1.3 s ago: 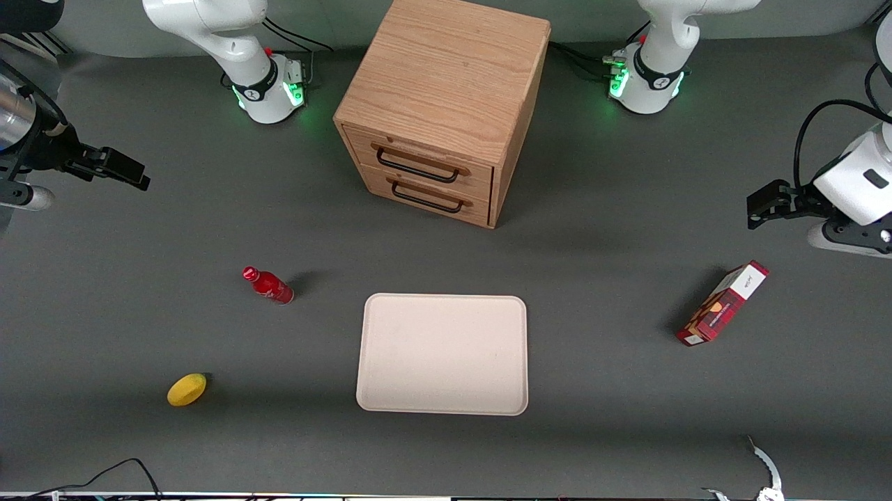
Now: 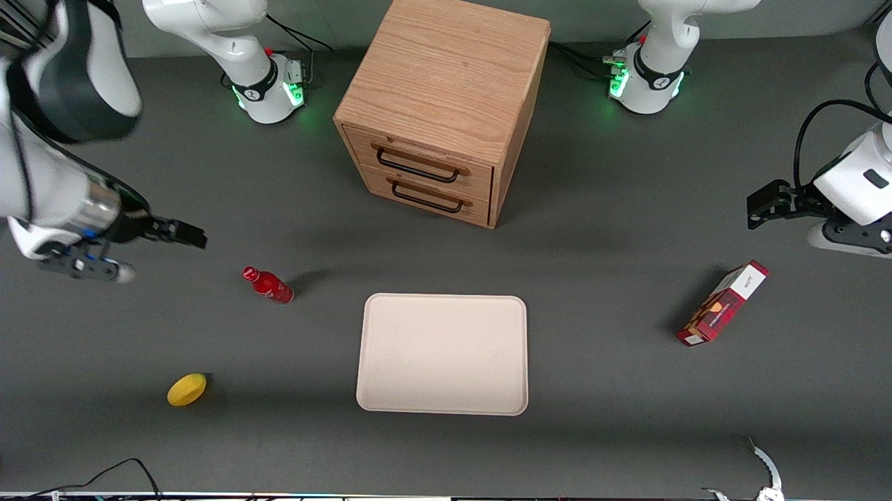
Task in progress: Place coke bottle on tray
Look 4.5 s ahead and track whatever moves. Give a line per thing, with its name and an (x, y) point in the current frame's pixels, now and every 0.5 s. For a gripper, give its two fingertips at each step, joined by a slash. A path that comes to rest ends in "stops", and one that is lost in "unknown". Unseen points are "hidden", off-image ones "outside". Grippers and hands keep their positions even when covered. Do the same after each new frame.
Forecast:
red coke bottle: (269, 285) (269, 285) (269, 285) (269, 285) (245, 281) (230, 273) (326, 339) (342, 353) (356, 365) (369, 377)
gripper: (159, 236)/(203, 242) (224, 270)/(262, 279) (236, 273)/(272, 282) (250, 277)/(263, 280) (233, 274)/(246, 277) (200, 260)/(215, 263) (302, 330)/(315, 338) (345, 364)/(356, 373) (345, 361)/(365, 377) (250, 298)/(293, 321)

